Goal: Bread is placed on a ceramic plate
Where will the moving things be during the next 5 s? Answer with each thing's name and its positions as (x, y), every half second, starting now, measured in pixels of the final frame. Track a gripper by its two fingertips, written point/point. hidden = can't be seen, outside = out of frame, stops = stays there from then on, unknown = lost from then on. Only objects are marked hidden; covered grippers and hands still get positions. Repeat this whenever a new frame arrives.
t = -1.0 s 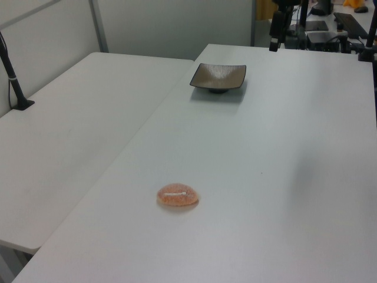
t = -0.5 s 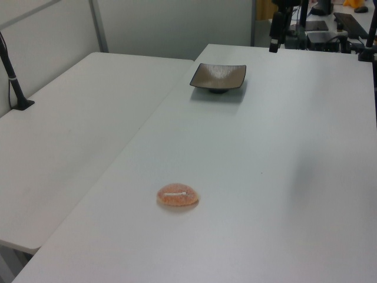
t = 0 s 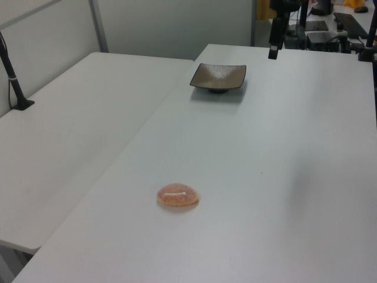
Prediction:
oval bread roll: (178, 195) (178, 195) (178, 195) (178, 195) (178, 195) (178, 195) (178, 195) (178, 191) (177, 164) (193, 116) (229, 75)
gripper: (277, 51)/(272, 60) (252, 57)/(247, 66) (220, 86)/(212, 98) (189, 124)/(180, 141) (178, 153)/(170, 171) (179, 174)/(172, 193) (180, 184)/(174, 205) (178, 191)/(174, 202) (176, 166)/(174, 171) (190, 119)/(188, 122) (228, 79)/(225, 82)

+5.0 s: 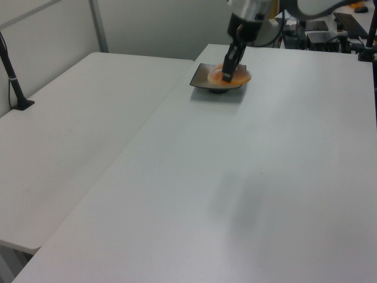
oval bread roll: (229, 74) (250, 48) (263, 37) (246, 39) (228, 57) (217, 72) (218, 79) stops
gripper: (228, 78)/(226, 81) (250, 52)/(249, 55) (261, 41)/(261, 43) (243, 44)/(243, 47) (226, 59)/(225, 62) (218, 73)/(216, 77) (220, 71)/(215, 82) (217, 56)/(211, 68) (232, 31)/(226, 42) (277, 14)/(268, 20) (303, 20)/(290, 27)

